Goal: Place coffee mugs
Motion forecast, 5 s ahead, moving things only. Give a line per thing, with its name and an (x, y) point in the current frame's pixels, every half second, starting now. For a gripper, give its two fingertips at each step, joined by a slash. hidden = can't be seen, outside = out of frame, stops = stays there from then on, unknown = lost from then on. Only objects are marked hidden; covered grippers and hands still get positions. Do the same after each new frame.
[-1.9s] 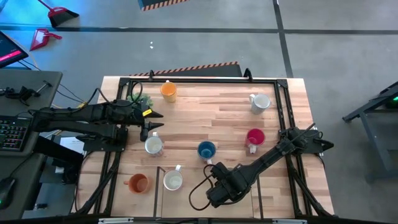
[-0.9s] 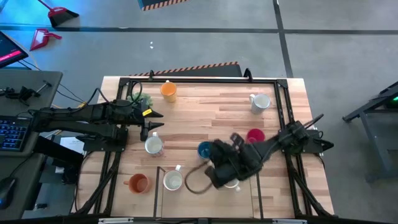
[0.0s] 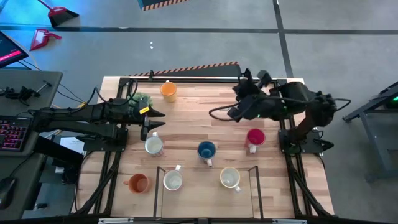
robot's left gripper: (165, 116)/(166, 123) (166, 113)/(166, 119) (168, 108)/(169, 115) (172, 100)/(175, 105) (167, 92)/(172, 97) (167, 92)/(172, 98) (167, 91)/(171, 97) (167, 93)/(171, 98) (169, 93)/(172, 98) (170, 95)/(173, 99) (177, 98)/(177, 98)
robot's right gripper: (233, 89)/(233, 89) (245, 100)/(245, 100) (241, 113)/(241, 113) (244, 105)/(244, 105) (246, 99)/(246, 98) (247, 99)/(247, 98) (246, 100)/(246, 100) stops

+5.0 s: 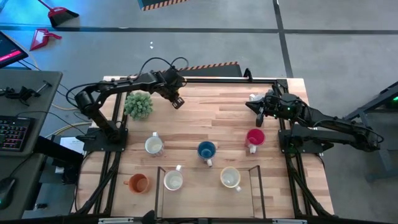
orange mug with white handle: hidden hidden hidden (169, 104) (172, 114) hidden (186, 146) (197, 162) (199, 173) (198, 183) (197, 186)
robot's left gripper: (177, 97)/(177, 97) (176, 100)/(176, 100) (167, 95)/(167, 95) (171, 111)/(171, 111) (180, 126)/(180, 126) (184, 140)/(184, 140) (188, 160)/(188, 160) (198, 176)/(198, 176) (200, 186)/(200, 186) (199, 193)/(199, 193) (197, 194)/(197, 194)

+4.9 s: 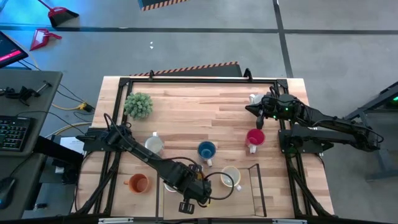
robot's left gripper: (197, 193)/(197, 193) (197, 194)/(196, 195) (198, 191)/(196, 196) (197, 193)/(196, 200) (198, 175)/(197, 183) (195, 143)/(196, 150) (171, 115)/(172, 121) (163, 114)/(165, 119) (164, 101)/(167, 106) stops
robot's right gripper: (245, 107)/(245, 107) (245, 107)/(245, 107) (245, 107)/(245, 107) (246, 109)/(246, 109) (246, 109)/(246, 109) (246, 109)/(246, 109) (250, 107)/(250, 106) (252, 106)/(252, 105) (251, 100)/(252, 100) (254, 96)/(256, 95) (256, 100)/(261, 96)

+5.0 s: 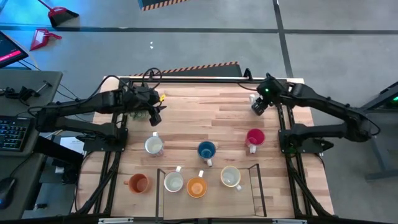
light gray mug: (259, 103) (259, 103) (259, 103) (259, 103) (259, 103) (259, 103) hidden (243, 107) (236, 133) (232, 155) (227, 178)
robot's right gripper: (256, 100)/(261, 96) (258, 107)/(261, 103) (254, 109)/(258, 105) (254, 111)/(258, 108) (255, 110)/(259, 107) (256, 110)/(256, 110) (251, 100)/(251, 100) (240, 112)/(240, 112) (235, 144)/(235, 144) (230, 167)/(230, 167) (226, 194)/(226, 194)

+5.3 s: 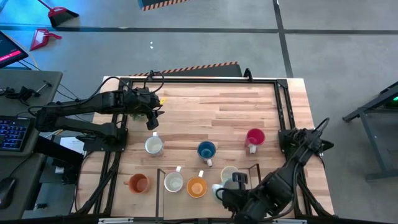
light gray mug: (225, 191) (226, 203) (232, 206) (237, 206) (241, 206) (242, 205) (242, 205) (243, 205) (244, 205) hidden (244, 205)
robot's right gripper: (227, 205)/(227, 205) (226, 216)/(226, 216) (234, 215)/(234, 215) (237, 218)/(237, 218) (237, 217)/(237, 217) (237, 215)/(237, 214) (236, 214)/(237, 212) (237, 214)/(238, 212) (238, 213)/(239, 212) (233, 207)/(235, 204) (223, 189)/(225, 185)

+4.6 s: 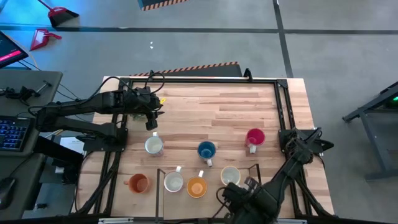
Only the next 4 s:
robot's right gripper: (231, 203)/(234, 199) (221, 185)/(223, 182) (224, 185)/(227, 182) (222, 183)/(225, 180) (222, 184)/(225, 181) (224, 186)/(227, 183) (226, 183)/(226, 183) (230, 184)/(231, 184) (230, 181)/(230, 181)

